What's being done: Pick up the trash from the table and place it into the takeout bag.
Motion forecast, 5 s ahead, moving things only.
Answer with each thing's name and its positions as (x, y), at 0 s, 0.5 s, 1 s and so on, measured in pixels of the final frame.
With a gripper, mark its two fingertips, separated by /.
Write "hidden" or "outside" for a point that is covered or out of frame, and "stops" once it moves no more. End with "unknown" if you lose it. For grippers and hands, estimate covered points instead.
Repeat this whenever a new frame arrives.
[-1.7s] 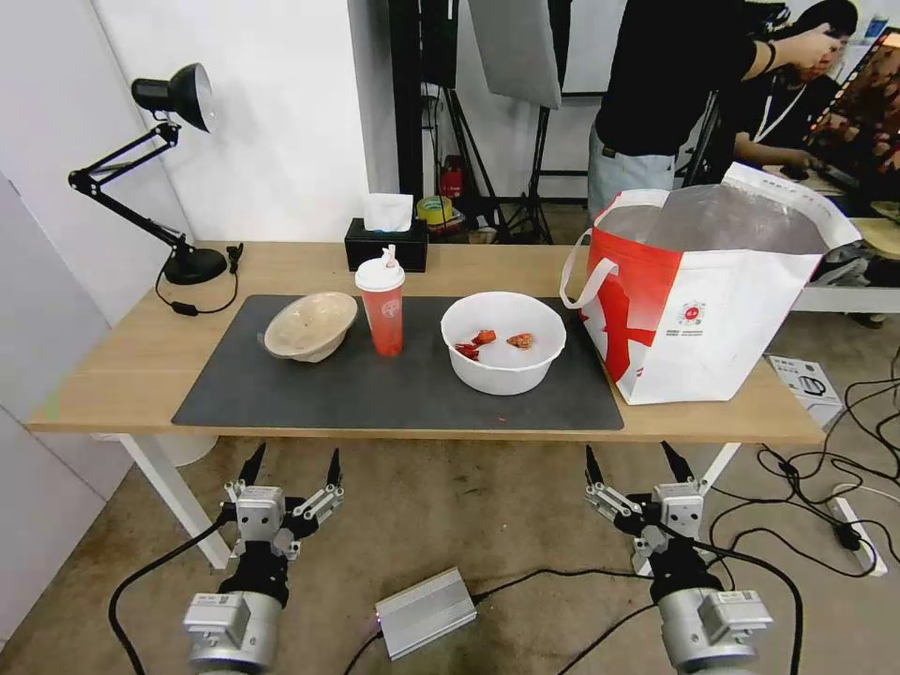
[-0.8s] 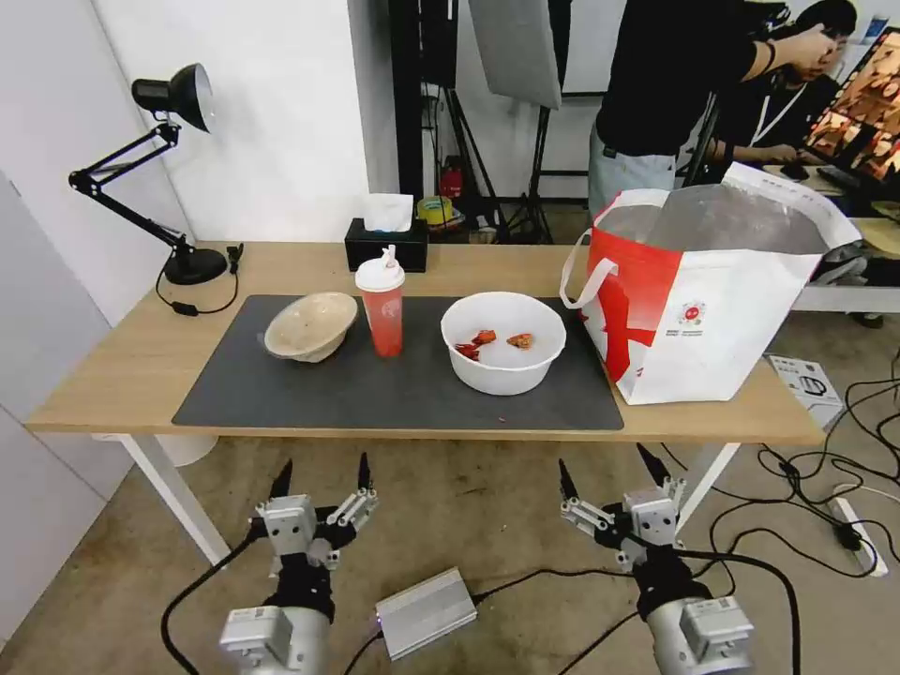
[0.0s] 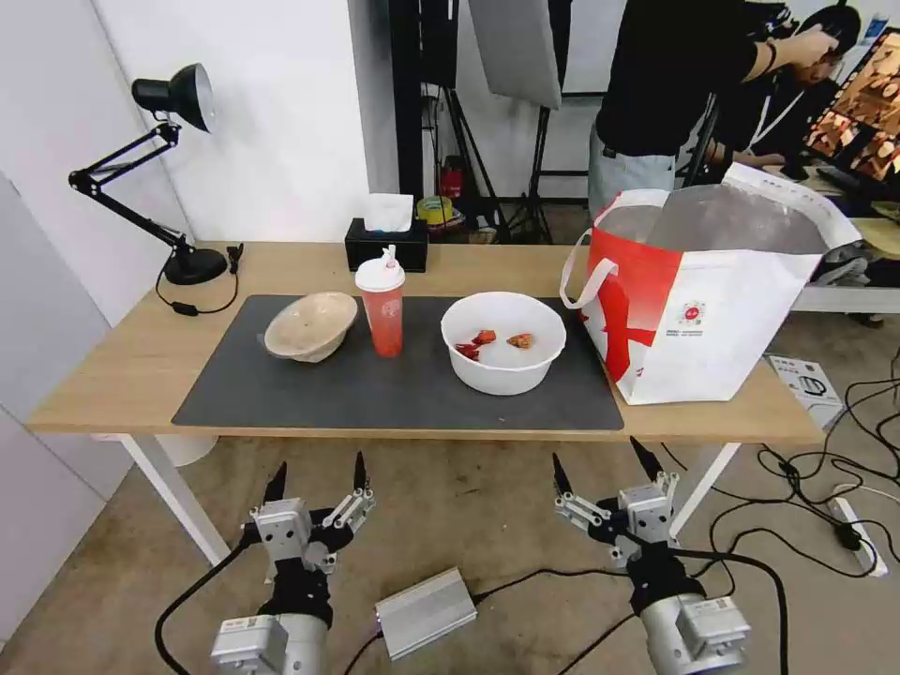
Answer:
robot's left gripper: (281, 468)/(359, 455) (267, 454)/(347, 445) (266, 454)/(345, 444) (265, 459)/(344, 448) (265, 464)/(343, 452) (268, 467)/(346, 454) (269, 472)/(346, 458) (272, 476)/(348, 462) (272, 477)/(349, 463) (276, 480)/(352, 466) (279, 483)/(355, 468)
robot's right gripper: (634, 439)/(556, 455) (641, 419)/(566, 437) (608, 373)/(541, 409) (585, 325)/(532, 381) (558, 322)/(526, 387) (538, 325)/(516, 387) (512, 314)/(498, 375) (496, 313)/(491, 374) (486, 326)/(484, 384) (491, 331)/(491, 388) (493, 339)/(495, 394)

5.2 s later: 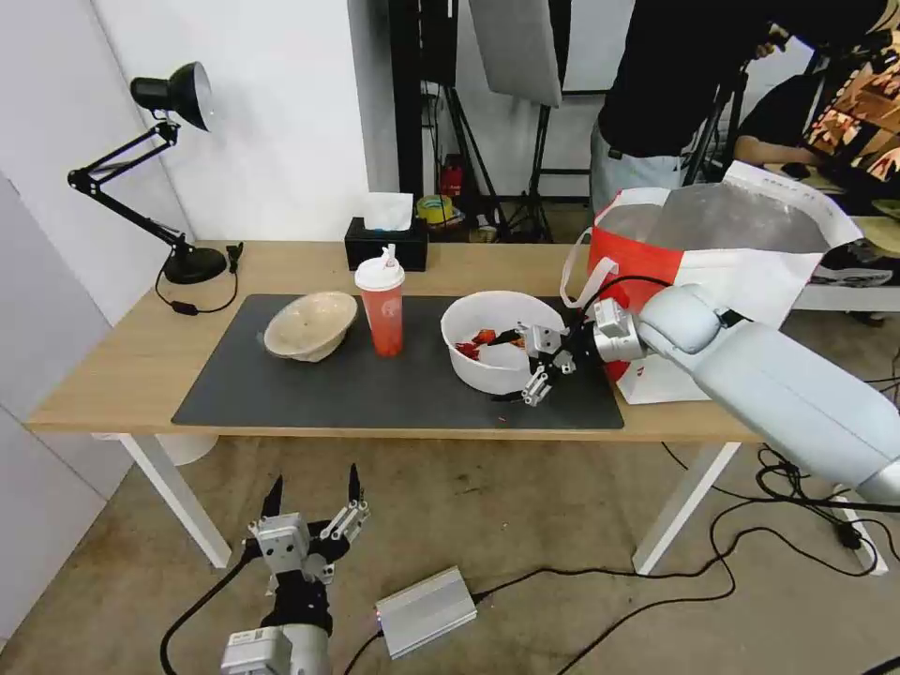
white plastic bowl with food scraps: (502, 342) (502, 342) (501, 339) (503, 330) (507, 325) (512, 324) (513, 316) (505, 311) (498, 304) (503, 312) (517, 346)
robot's right gripper: (492, 344)/(495, 398) (497, 345)/(500, 398) (500, 349)/(501, 393) (499, 367)/(500, 381) (499, 372)/(499, 373) (499, 367)/(499, 367) (499, 357)/(499, 357) (491, 358)/(491, 358) (487, 350)/(487, 350) (495, 363)/(495, 363) (511, 403)/(511, 403)

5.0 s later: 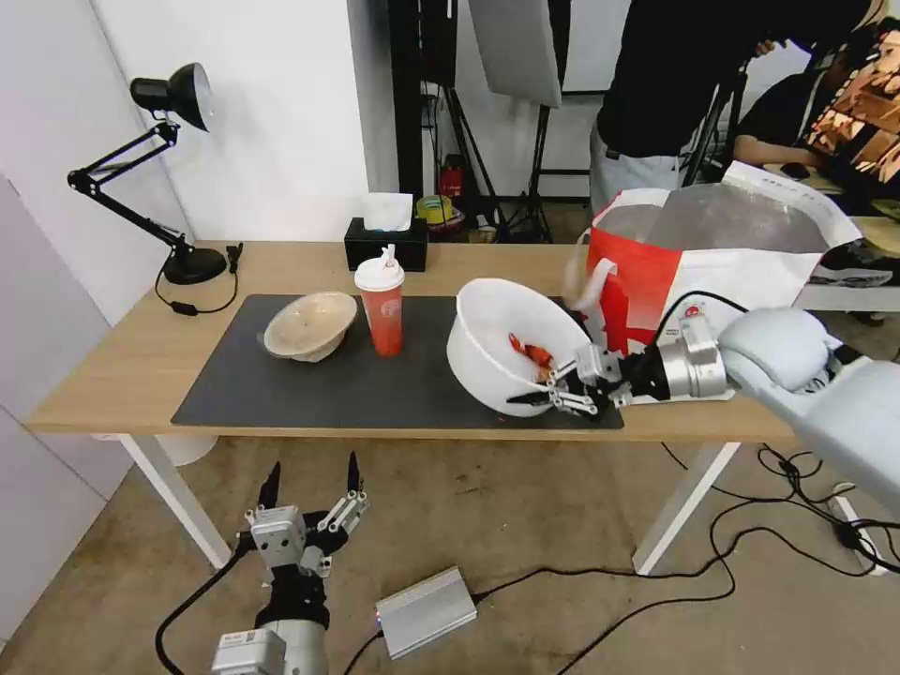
white plastic bowl with food scraps: (517, 346) (525, 333) (533, 319) (533, 273) (546, 200) (585, 143) (630, 122) (665, 151) (672, 181) (664, 195) (667, 201)
robot's right gripper: (511, 403)/(511, 403) (524, 416)/(524, 417) (531, 391)/(531, 391) (529, 336)/(529, 336) (538, 252)/(538, 253) (568, 198)/(568, 198) (611, 163)/(611, 164) (652, 194)/(652, 195) (652, 222)/(652, 222) stops

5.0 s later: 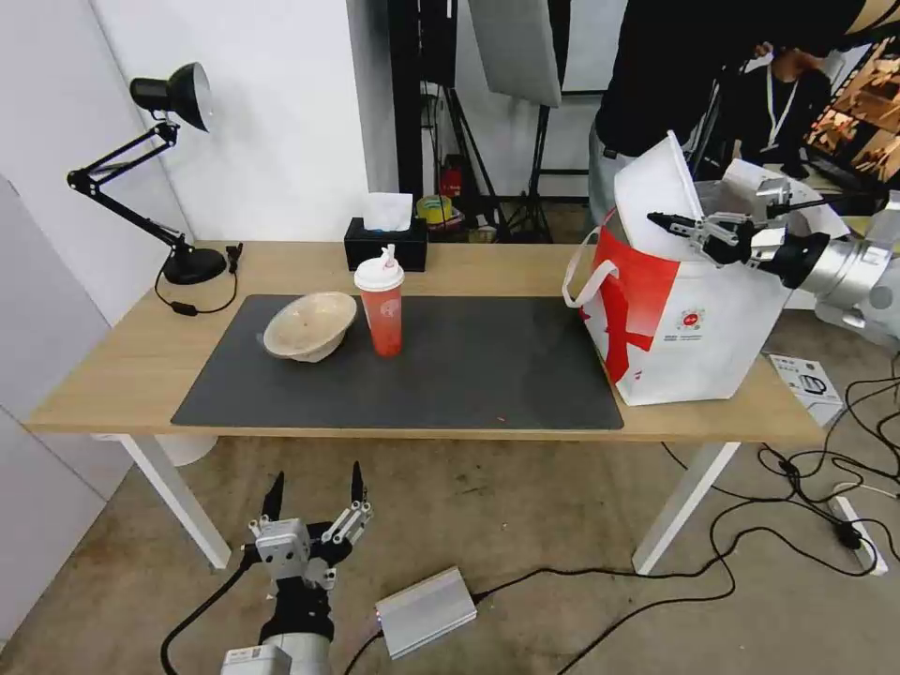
white plastic bowl with food scraps: (667, 201) (655, 239) hidden hidden hidden hidden hidden hidden hidden hidden hidden
robot's left gripper: (281, 479)/(358, 466) (291, 481)/(367, 469) (290, 479)/(366, 468) (290, 478)/(366, 467) (288, 476)/(364, 464) (279, 471)/(356, 456) (267, 469)/(345, 452) stops
robot's right gripper: (651, 216)/(651, 216) (669, 207)/(653, 222) (694, 198)/(662, 227) (704, 179)/(667, 215) (716, 131)/(668, 176) (752, 115)/(667, 141) (732, 202)/(645, 202) (692, 288)/(609, 289) (656, 371)/(576, 379) (639, 426)/(563, 435) (638, 439)/(562, 447)

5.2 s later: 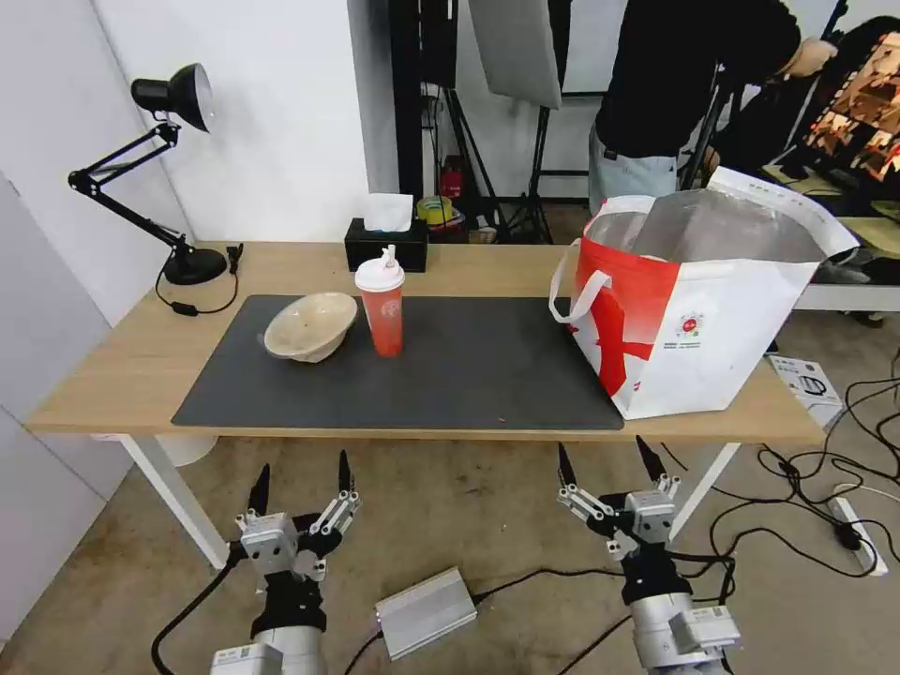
robot's right gripper: (638, 439)/(563, 447) (637, 435)/(561, 443) (634, 426)/(559, 435) (602, 379)/(529, 398) (553, 325)/(486, 359) (498, 311)/(440, 352) (465, 330)/(412, 372) (432, 322)/(378, 357) (436, 315)/(381, 341) (431, 308)/(377, 330) (429, 304)/(378, 324)

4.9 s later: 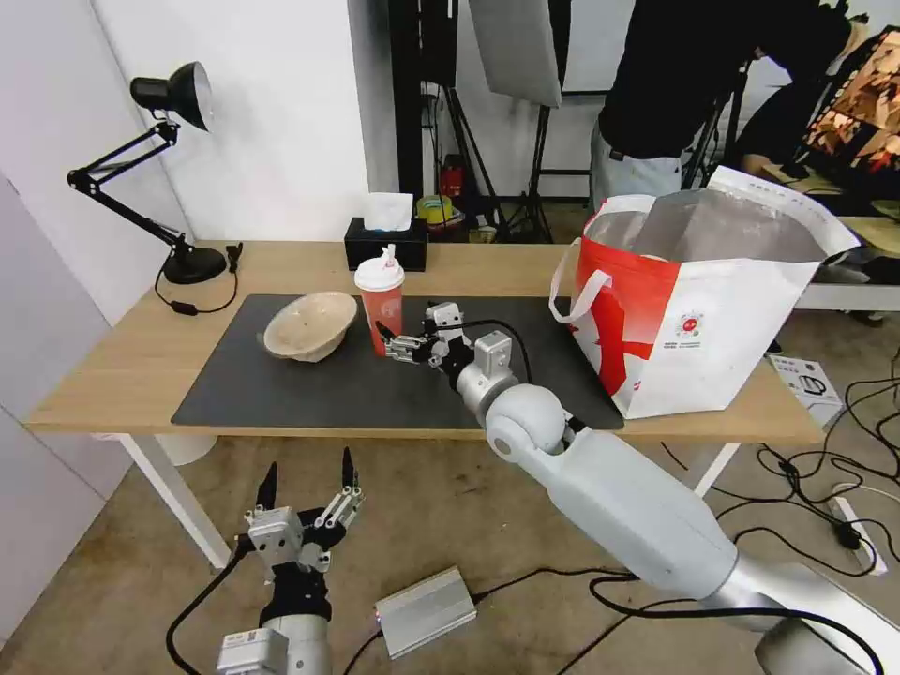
red drink cup with white lid: (382, 302) (382, 302) (382, 302) (382, 302) (382, 303) (382, 303) (381, 304) (385, 302) (406, 285) (463, 229) (537, 204)
robot's right gripper: (430, 304)/(378, 324) (421, 300)/(371, 317) (416, 295)/(367, 310) (406, 292)/(357, 306) (407, 290)/(359, 303) (400, 291)/(353, 303) (387, 293)/(349, 303) (381, 302)/(369, 306) (401, 279)/(397, 280) (452, 221)/(447, 222) (535, 197)/(530, 199)

